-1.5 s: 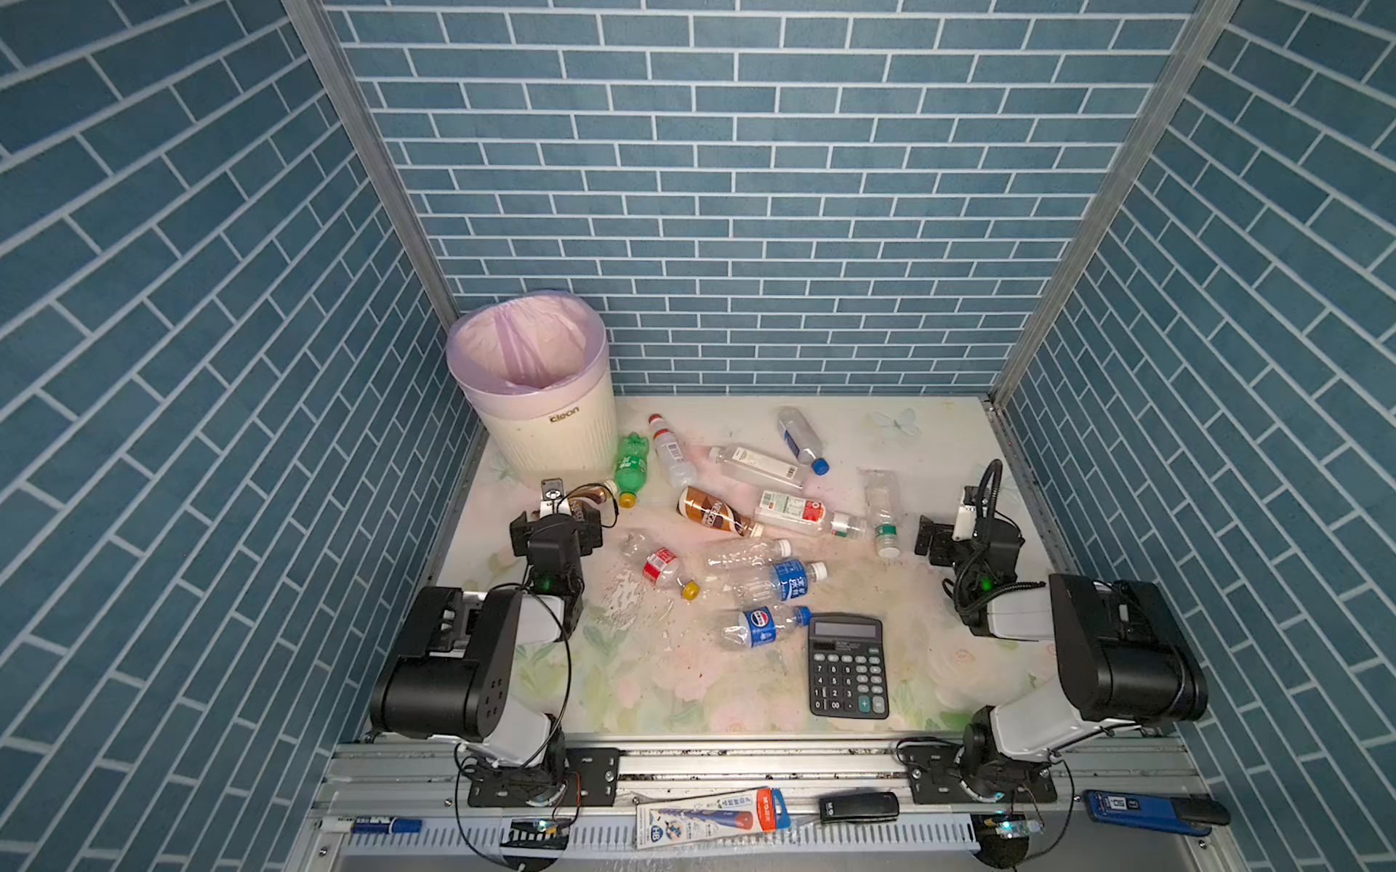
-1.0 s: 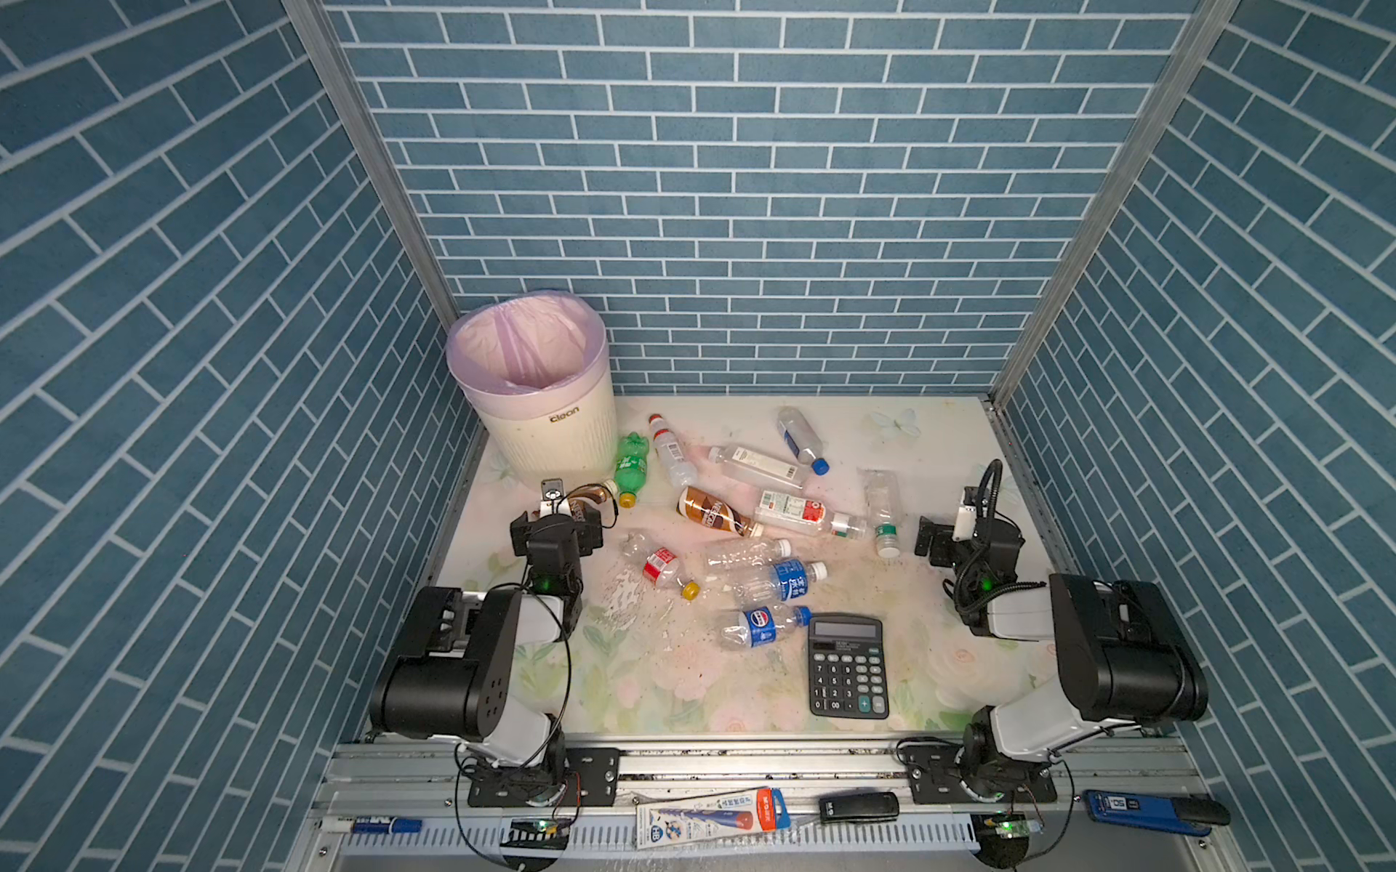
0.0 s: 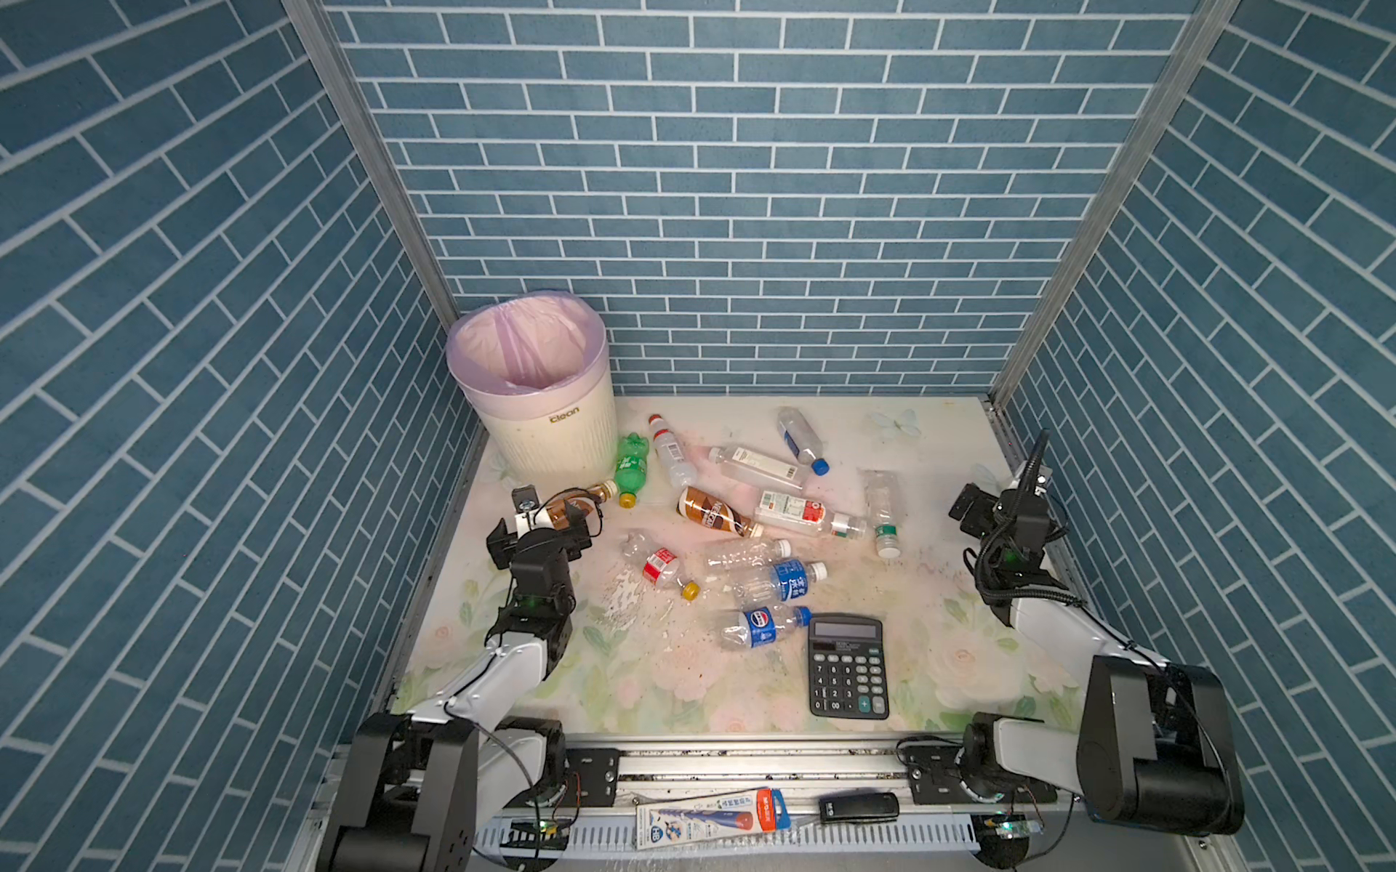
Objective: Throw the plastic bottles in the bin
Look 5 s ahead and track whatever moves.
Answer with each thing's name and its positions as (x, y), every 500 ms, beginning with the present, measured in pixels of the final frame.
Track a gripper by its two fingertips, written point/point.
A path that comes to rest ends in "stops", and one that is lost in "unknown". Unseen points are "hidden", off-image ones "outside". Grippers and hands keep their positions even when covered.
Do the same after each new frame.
clear bottle with green neck label: (881, 512) (881, 512) (881, 512) (883, 510) (881, 481) (856, 415) (838, 393) (825, 390) (799, 380) (718, 341) (584, 211)
robot's left gripper: (508, 519)/(567, 504) (609, 498)/(668, 508) (693, 488)/(746, 505) (706, 489)/(759, 504) (725, 475)/(779, 482) (787, 466)/(834, 465) (811, 447)/(851, 441) (819, 446)/(839, 442) (795, 443)/(815, 441) (713, 407)/(736, 405) (586, 287)/(616, 284)
robot's right gripper: (972, 487)/(1027, 512) (923, 488)/(974, 506) (877, 497)/(922, 508) (869, 500)/(902, 506) (870, 472)/(895, 478) (849, 396)/(869, 410) (832, 382)/(850, 396) (820, 381)/(838, 394) (813, 374)/(841, 396) (799, 361)/(837, 377) (723, 366)/(767, 351)

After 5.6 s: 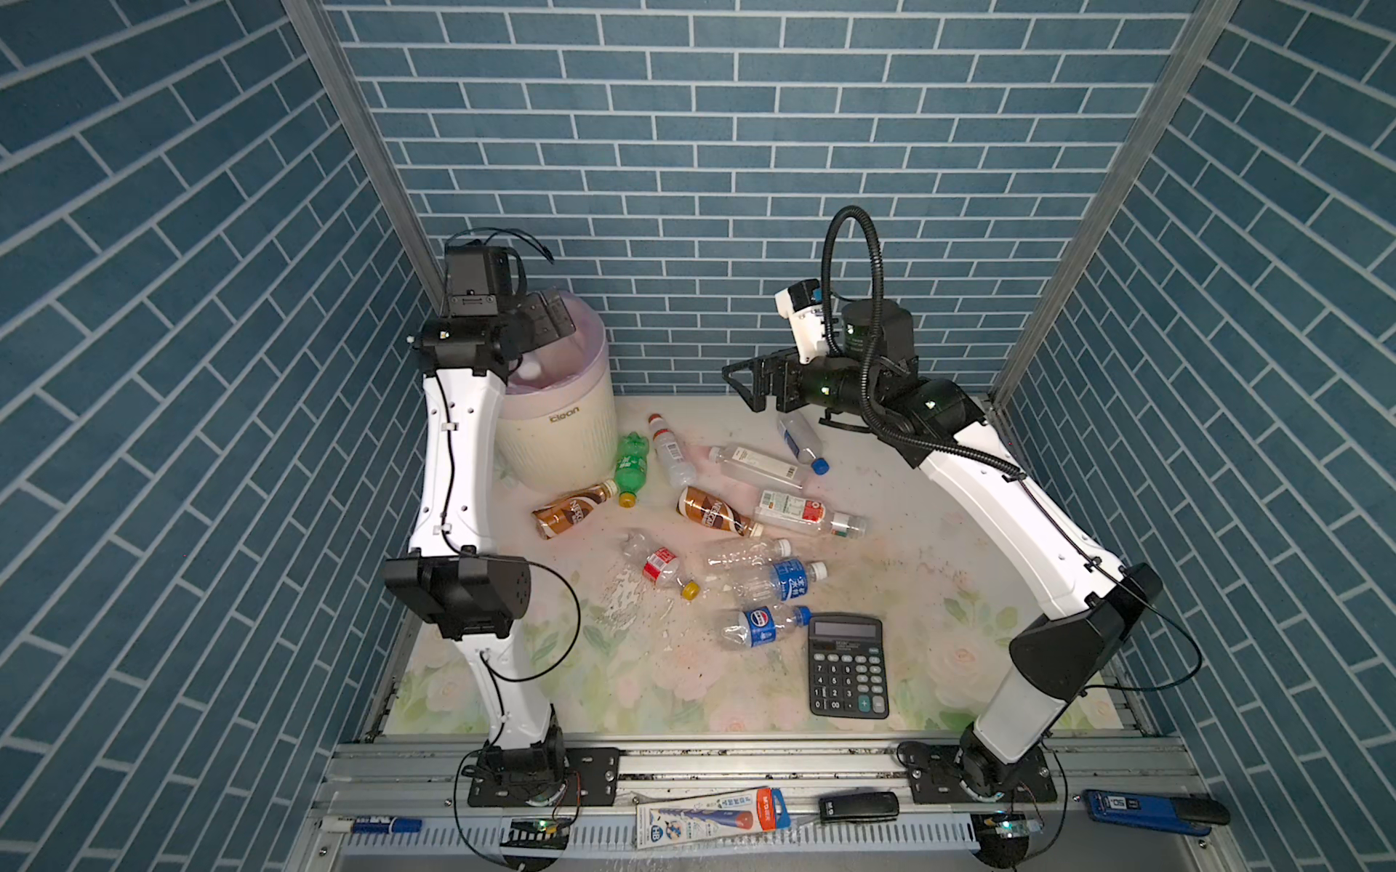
robot's left gripper: (504, 333)/(561, 309) (511, 335)/(569, 309) (562, 332)/(622, 317) (651, 375)/(711, 379) (698, 470)/(748, 476) (710, 499)/(757, 504) (713, 501)/(759, 504) (700, 508)/(746, 510) stops
robot's right gripper: (724, 373)/(770, 359) (725, 373)/(772, 360) (730, 388)/(778, 377) (790, 441)/(839, 433) (814, 502)/(864, 492) (805, 525)/(852, 511) (802, 527)/(847, 510) (798, 531)/(839, 514) (794, 540)/(834, 523) stops

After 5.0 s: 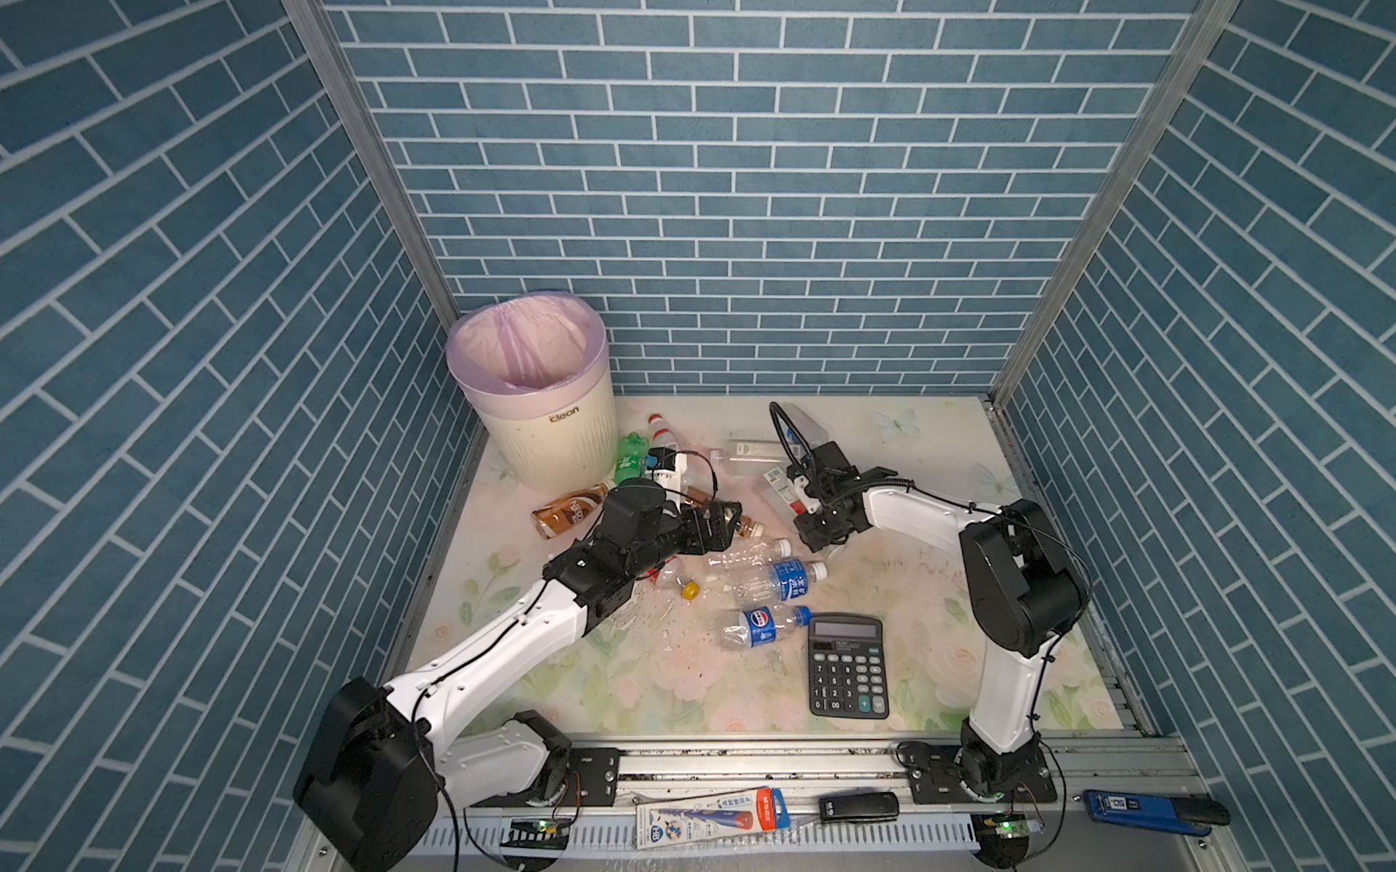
clear bottle with red and white label: (796, 508) (794, 487) (787, 464) (772, 447) (766, 443) (741, 435) (717, 427) (676, 393) (611, 320) hidden hidden
robot's left gripper: (693, 508)/(741, 509) (691, 511)/(739, 510) (701, 487)/(748, 478) (728, 443)/(771, 424) (733, 436)/(766, 421) (733, 430)/(756, 419) (711, 428)/(735, 419) (655, 380)/(686, 373) (583, 300)/(622, 296) (473, 193)/(521, 188) (497, 317)/(555, 300)
robot's right gripper: (802, 540)/(824, 527) (802, 525)/(820, 514) (794, 506)/(813, 496) (773, 491)/(791, 481) (764, 487)/(782, 477) (761, 486)/(786, 473) (759, 485)/(796, 466) (752, 458)/(797, 436) (727, 390)/(770, 363) (715, 374)/(758, 346) (710, 382)/(752, 356)

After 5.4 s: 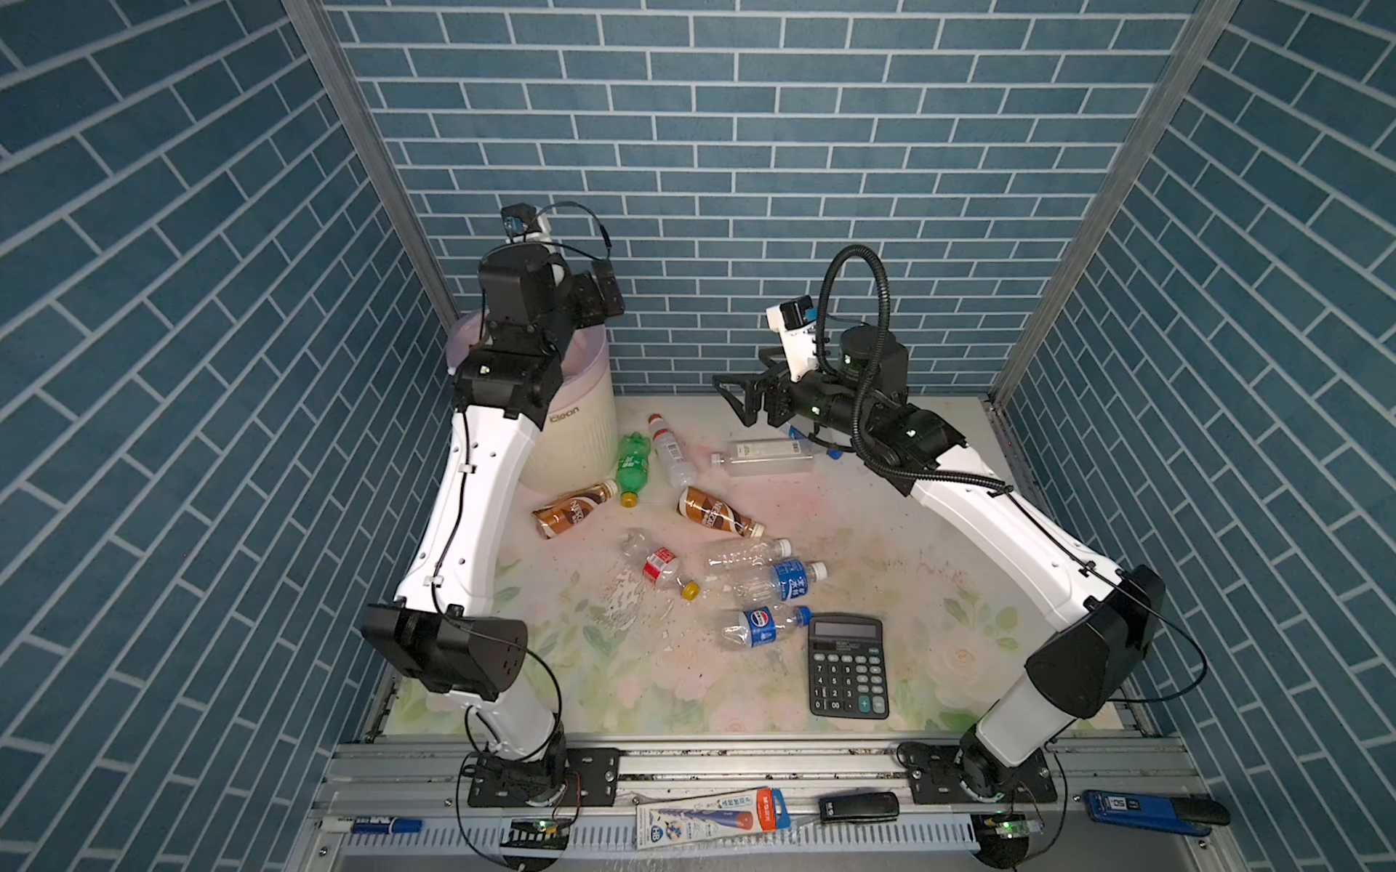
robot's left gripper: (544, 280)/(609, 266) (664, 383)/(718, 376) (693, 456)/(738, 440) (699, 468)/(743, 451) stops
robot's right gripper: (716, 379)/(761, 355) (784, 383)/(833, 371) (778, 420)/(821, 417) (753, 431)/(792, 428) (744, 441)/(782, 437) (743, 442)/(781, 437) (743, 444)/(781, 438) (743, 449)/(781, 443) (739, 452)/(778, 447) (747, 441)/(787, 436) (751, 463)/(789, 458)

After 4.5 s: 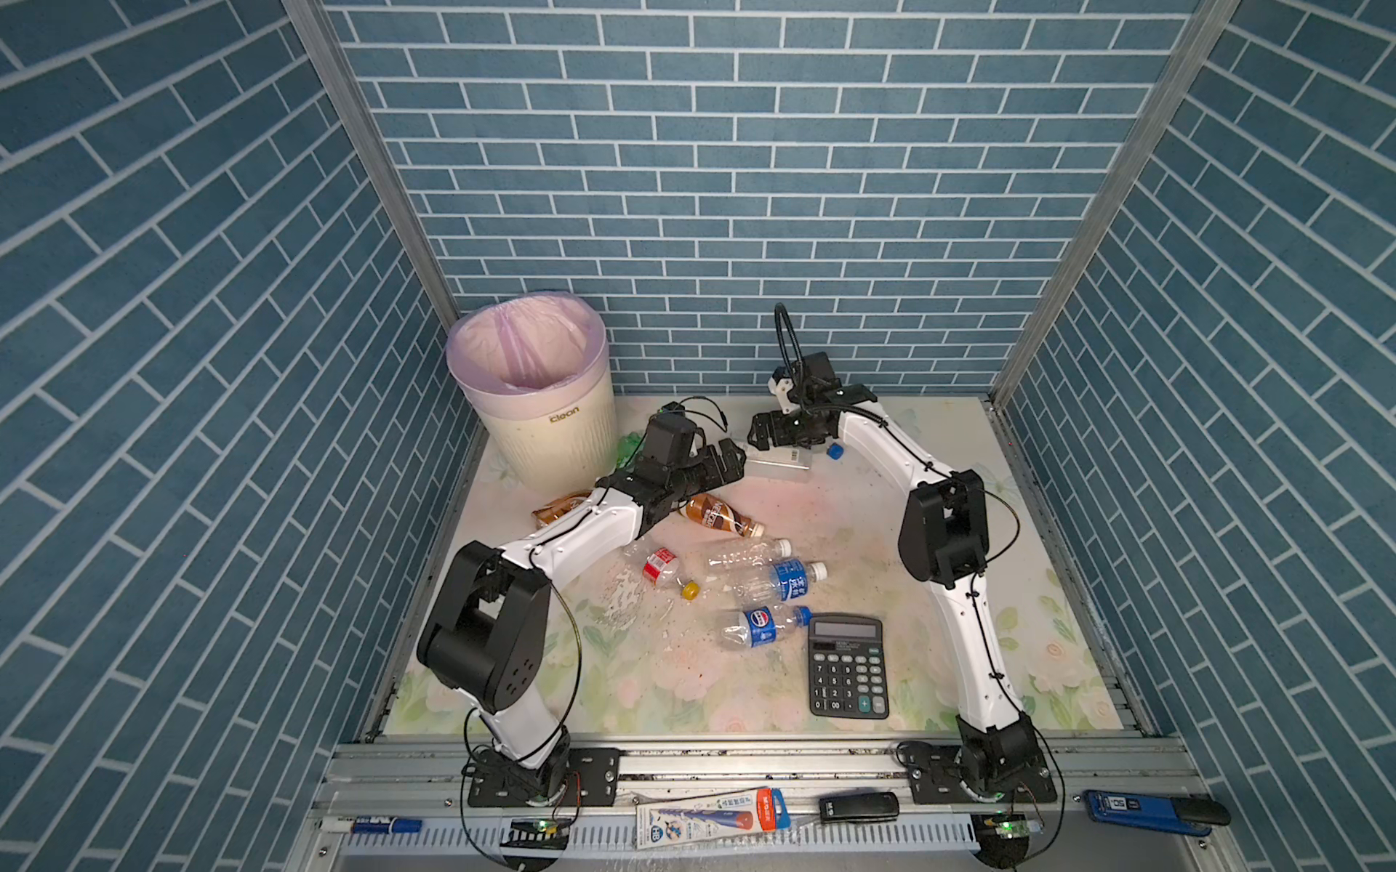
square clear bottle with white cap: (766, 462) (766, 462) (763, 462) (761, 460) (762, 453) (767, 421) (757, 413) (747, 411) (727, 403) (667, 331) (561, 249)
robot's left gripper: (701, 471)/(744, 455) (701, 471)/(744, 455) (700, 473)/(744, 457) (699, 473)/(743, 457) (693, 475)/(738, 458) (706, 427)/(748, 406) (718, 402)/(756, 379) (730, 391)/(753, 378) (715, 387)/(742, 377) (644, 311)/(679, 308) (533, 229)/(579, 228)
robot's right gripper: (747, 441)/(787, 436) (751, 463)/(789, 458) (749, 473)/(785, 466) (755, 479)/(787, 471) (763, 482)/(785, 476) (767, 439)/(789, 435) (758, 435)/(779, 431) (749, 433)/(770, 429) (743, 427)/(776, 419) (724, 409)/(764, 393) (673, 360)/(712, 333)

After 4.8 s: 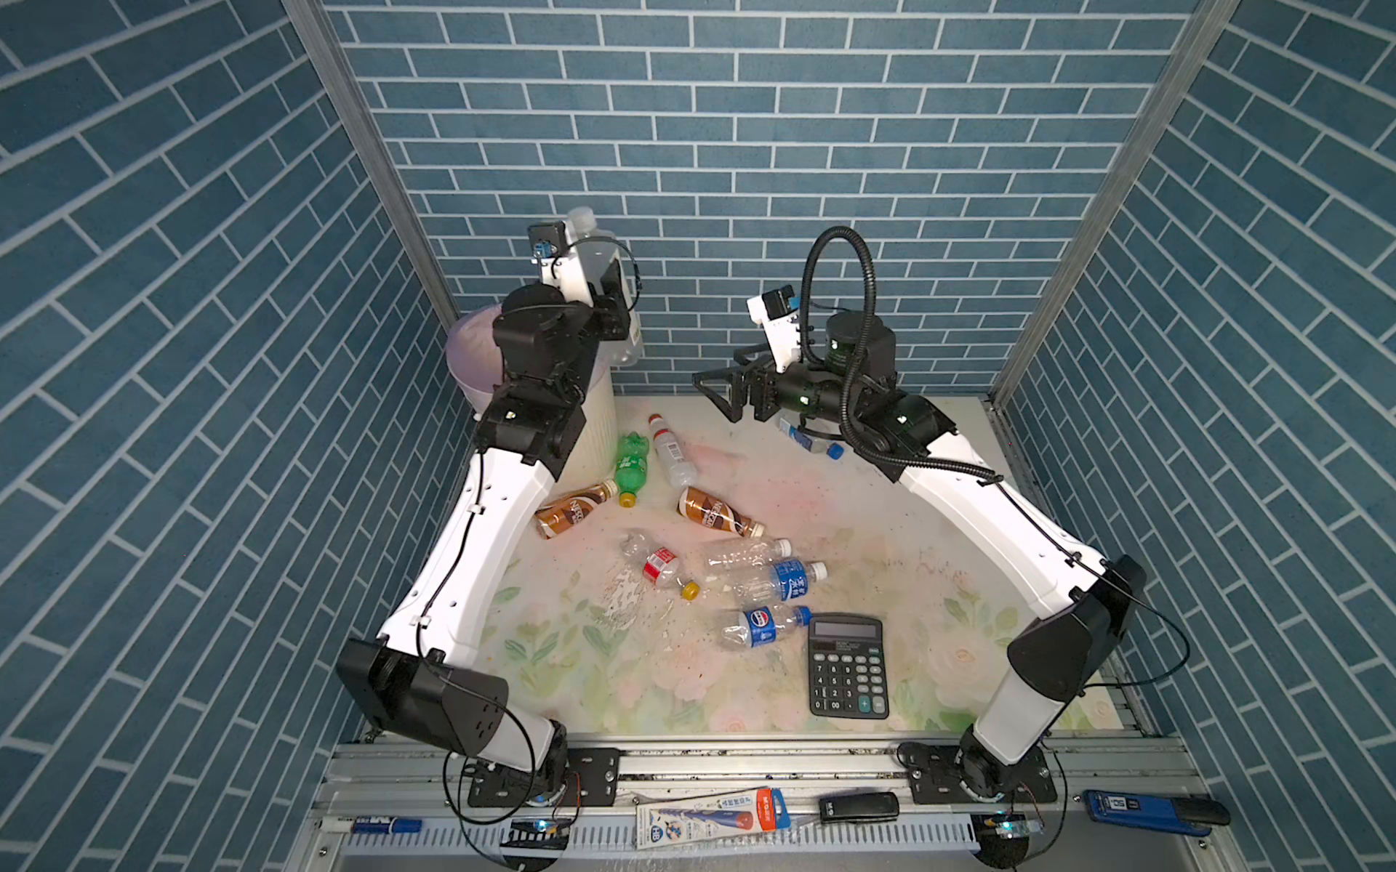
square clear bottle with white cap: (604, 288) (497, 190) hidden hidden hidden hidden hidden hidden hidden hidden hidden
robot's left gripper: (576, 265)/(617, 264) (466, 171)/(520, 171) (475, 283)/(539, 270) (499, 249)/(568, 236) (601, 348)/(659, 340) (628, 463)/(680, 452) (637, 505)/(684, 491) (635, 525)/(682, 510) (627, 537)/(673, 520) (626, 549)/(672, 530) (623, 548)/(669, 530)
robot's right gripper: (693, 379)/(732, 356) (661, 365)/(700, 338) (658, 380)/(697, 355) (666, 386)/(707, 363) (707, 415)/(752, 393) (734, 466)/(780, 447) (724, 514)/(765, 497) (713, 511)/(748, 494) (704, 524)/(736, 506) stops

